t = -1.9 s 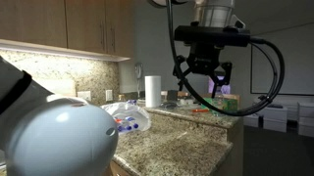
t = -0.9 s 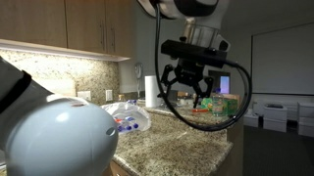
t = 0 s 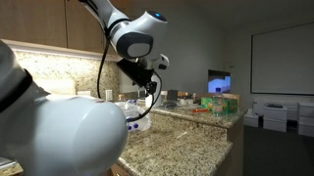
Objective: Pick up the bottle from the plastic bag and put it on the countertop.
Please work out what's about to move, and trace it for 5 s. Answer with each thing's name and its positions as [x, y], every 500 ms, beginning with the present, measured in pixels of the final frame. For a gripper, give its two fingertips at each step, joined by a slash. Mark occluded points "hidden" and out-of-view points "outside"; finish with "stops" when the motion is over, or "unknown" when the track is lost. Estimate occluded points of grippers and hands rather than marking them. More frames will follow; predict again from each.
gripper: [147, 97]/[135, 86] [142, 102]/[130, 92] [134, 115]/[129, 102] [130, 123]/[128, 109] [127, 130]/[130, 117] [128, 133]/[135, 122] [126, 131]/[137, 123] [127, 132]/[138, 124] [125, 132]/[137, 127] [122, 127]/[133, 122] [113, 132]/[125, 126]

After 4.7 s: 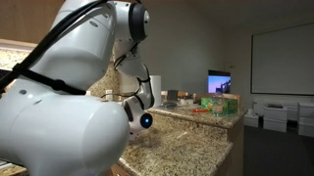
gripper: [117, 128]/[129, 122] [112, 133]/[124, 128] [111, 135]/[122, 130] [115, 133]/[121, 130] [117, 132]/[119, 131] [132, 131]/[138, 125] [138, 124]/[146, 116] [138, 121]/[147, 114] [140, 122]/[149, 115] [140, 122]/[149, 115] [138, 120]/[148, 114]

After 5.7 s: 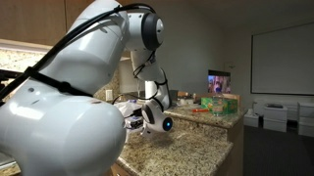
gripper: [132, 123]/[142, 119] [129, 125]/[140, 121] [129, 126]/[139, 122] [128, 126]/[137, 123] [130, 125]/[134, 123] [132, 125]/[132, 125] [138, 124]/[138, 124] [141, 120]/[141, 120] [131, 124]/[133, 122] [133, 133]/[140, 128] [137, 129]/[146, 124]

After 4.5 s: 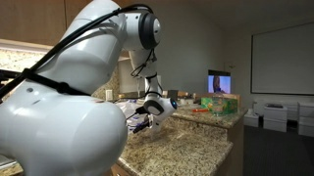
clear water bottle with red and blue label: [130, 124] [130, 124] [130, 124] [131, 124] [133, 124] [138, 124] [154, 120] [168, 113] [170, 110] [169, 109] [168, 107]
gripper: [134, 132]/[141, 128] [136, 128]/[145, 124] [134, 127]/[142, 124] [134, 127]/[138, 126] [136, 127]/[140, 126] [144, 124]/[146, 122] [163, 113]/[164, 111] [175, 101]/[174, 99] [179, 108]/[176, 107] [183, 109]/[179, 108] [179, 100]/[176, 99]

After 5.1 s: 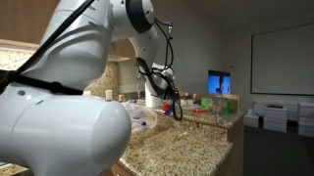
clear water bottle with red and blue label: [168, 107] [168, 108] [167, 110] [167, 111] [166, 115] [167, 116] [168, 117] [167, 116] [169, 113] [170, 119] [170, 123]
gripper: [179, 99]/[175, 98] [172, 93]/[169, 92] [174, 93]/[170, 92] [175, 99]/[171, 98] [172, 103]/[169, 102] [174, 103]/[170, 102] [173, 105]/[169, 105] [171, 103]/[168, 102] [173, 101]/[169, 100] [174, 106]/[170, 106] [175, 109]/[171, 108]

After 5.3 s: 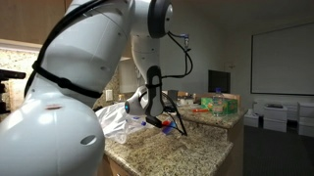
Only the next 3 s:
gripper: [176, 109]/[171, 108] [177, 109]/[169, 106] [173, 113]/[164, 109] [168, 98]/[161, 92] [160, 103]/[154, 95] [162, 105]/[157, 100] [173, 92]/[168, 92]

